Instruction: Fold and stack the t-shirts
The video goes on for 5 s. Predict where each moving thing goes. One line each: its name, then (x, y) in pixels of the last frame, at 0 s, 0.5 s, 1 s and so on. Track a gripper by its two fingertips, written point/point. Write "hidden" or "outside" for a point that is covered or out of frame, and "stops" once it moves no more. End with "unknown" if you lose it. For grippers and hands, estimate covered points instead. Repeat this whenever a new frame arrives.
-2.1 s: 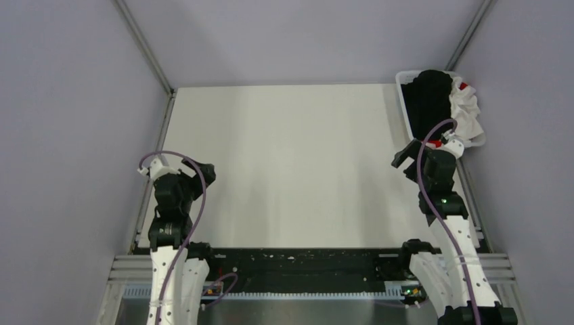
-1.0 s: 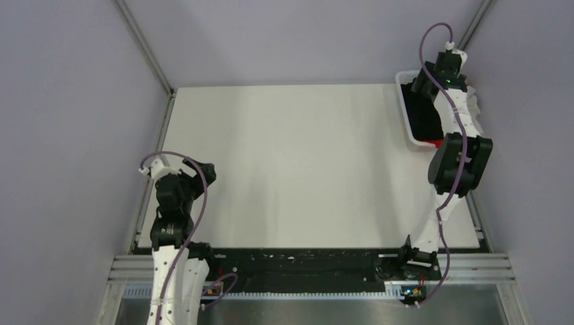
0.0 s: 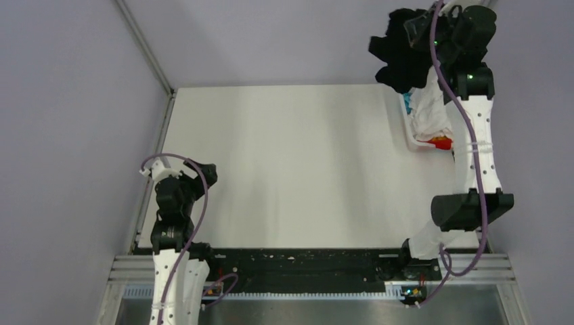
black t-shirt: (405, 49) (311, 123) (292, 177) (292, 177) (292, 176) (290, 171) (271, 151) (271, 156) (271, 122) (287, 96) (292, 155)
robot's left gripper: (196, 181)/(213, 165) (199, 183)/(215, 167) (219, 198)/(233, 182) (220, 210)/(239, 195) (233, 188)/(242, 182) (232, 159)/(232, 159) (149, 136)/(149, 136) (122, 120)/(122, 120) (200, 46)/(200, 46) (195, 96)/(195, 96) (193, 184)/(213, 166)
robot's right gripper: (406, 23)/(407, 23) (328, 76)/(341, 71) (343, 150)/(367, 151) (337, 192)/(361, 192) (341, 186)/(359, 188) (346, 163)/(347, 163) (402, 96)/(402, 96) (456, 57)/(457, 57) (373, 32)/(374, 32) (391, 86)/(392, 86) (379, 152)/(406, 157)

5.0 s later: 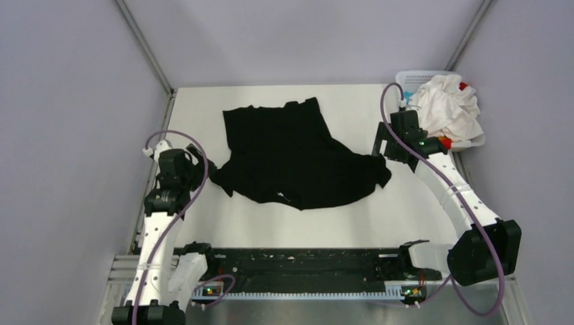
black t-shirt: (292, 160) (292, 160) (298, 166) (308, 175) (308, 176) (311, 171) (317, 149) stops
robot's left gripper: (193, 181)/(212, 163) (247, 155)/(266, 144) (285, 186)/(303, 178) (325, 198)/(347, 197) (264, 199)/(286, 190) (266, 179)/(284, 166) (252, 175)/(268, 161) (220, 185)/(240, 169) (214, 197)/(231, 181) (231, 181)/(235, 176) (230, 175)/(230, 175)
robot's right gripper: (379, 150)/(406, 156) (332, 178)/(356, 180) (319, 148)/(342, 149) (323, 115)/(346, 115) (332, 177)/(355, 178) (332, 161)/(355, 167) (361, 117)/(383, 125) (354, 134)/(380, 138) (317, 212)/(342, 210) (323, 206)/(338, 207) (346, 196)/(347, 196)

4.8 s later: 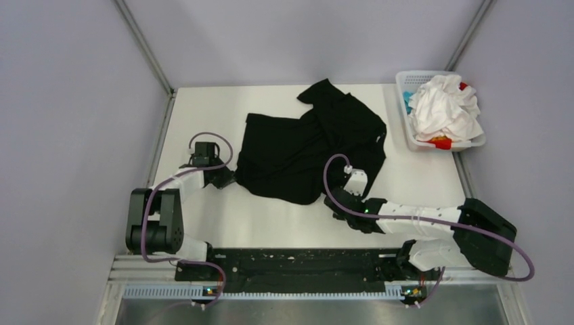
black t-shirt: (317, 149) (316, 140) (304, 122) (311, 153) (299, 194) (300, 186) (296, 175) (294, 179) (294, 187) stops
robot's left gripper: (235, 179)/(235, 179) (219, 156)/(219, 156) (176, 93)/(176, 93) (53, 102)/(53, 102) (154, 80)/(154, 80) (215, 114)/(215, 114) (217, 116)/(217, 116) (206, 119)/(206, 119) (202, 141)/(202, 141) (190, 153)/(210, 139) (213, 144)/(230, 130)
robot's right gripper: (338, 206)/(338, 206) (373, 166)/(374, 166) (394, 93)/(394, 93) (573, 62)/(573, 61) (408, 39)/(409, 39) (362, 101)/(362, 101) (351, 105)/(351, 105) (358, 117)/(359, 117) (364, 160)/(365, 160) (358, 176)/(381, 186) (339, 135)/(359, 144)

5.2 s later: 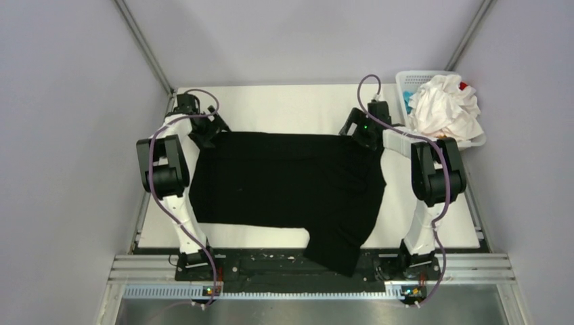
black t-shirt: (294, 188) (299, 173) (299, 170) (299, 170) (299, 170) (299, 170) (299, 168) (296, 156) (295, 149) (295, 146) (295, 145)
robot's left gripper: (215, 146)/(230, 131) (216, 139)/(229, 122) (197, 157)/(214, 138) (196, 216)/(208, 199) (203, 200)/(204, 199) (206, 196)/(206, 196) (207, 198)/(207, 198) (207, 178)/(207, 178) (206, 155)/(206, 155) (206, 146)/(214, 135) (199, 139)/(214, 121)
robot's right gripper: (341, 133)/(360, 143) (345, 111)/(362, 123) (358, 132)/(380, 143) (350, 191)/(376, 197) (347, 200)/(373, 203) (338, 244)/(356, 237) (346, 233)/(347, 232) (349, 167)/(350, 167) (354, 130)/(355, 130) (347, 119)/(350, 119) (340, 128)/(363, 131)

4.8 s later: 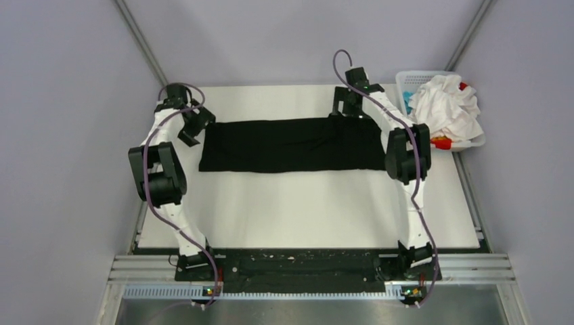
black t-shirt: (295, 145) (295, 145) (299, 151) (307, 167) (305, 171) (304, 171) (304, 171) (304, 171) (304, 169) (302, 157) (303, 160)
robot's left gripper: (199, 142)/(214, 124) (222, 130)/(238, 115) (237, 160)/(253, 146) (307, 213)/(326, 202) (292, 206)/(314, 198) (270, 243)/(291, 239) (278, 252)/(286, 251) (279, 253)/(279, 253) (282, 240)/(282, 240) (278, 181)/(278, 181) (272, 219)/(282, 218)
robot's right gripper: (336, 116)/(359, 118) (339, 155)/(362, 161) (333, 124)/(353, 130) (297, 98)/(314, 104) (300, 98)/(320, 101) (331, 181)/(353, 183) (329, 234)/(347, 235) (335, 238)/(341, 239) (337, 231)/(338, 231) (328, 179)/(328, 179) (336, 214)/(336, 214)

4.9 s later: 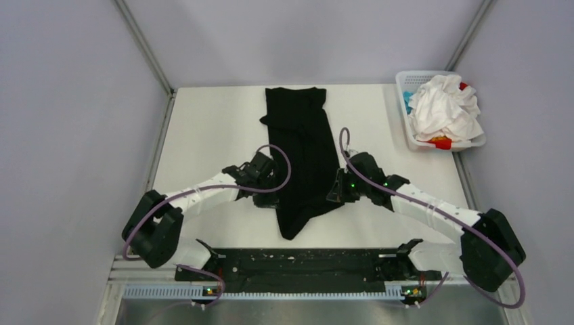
black t-shirt: (302, 156) (305, 164) (303, 155) (302, 145) (301, 137) (301, 136) (301, 136) (301, 136) (301, 136) (304, 147) (309, 164)
robot's left gripper: (277, 207)/(279, 207) (278, 242)/(296, 241) (294, 233)/(294, 233) (288, 176)/(288, 176) (279, 151)/(279, 151) (269, 141)/(288, 131) (260, 165)/(279, 154) (275, 186)/(283, 181) (281, 183)/(282, 182) (280, 186)/(281, 185) (277, 193)/(277, 193)
robot's right gripper: (328, 197)/(329, 197) (341, 233)/(341, 233) (340, 231)/(341, 231) (325, 169)/(326, 169) (323, 138)/(324, 138) (315, 119)/(328, 123) (322, 149)/(342, 154) (333, 173)/(343, 177) (332, 171)/(340, 174) (337, 178)/(337, 178) (336, 197)/(336, 197)

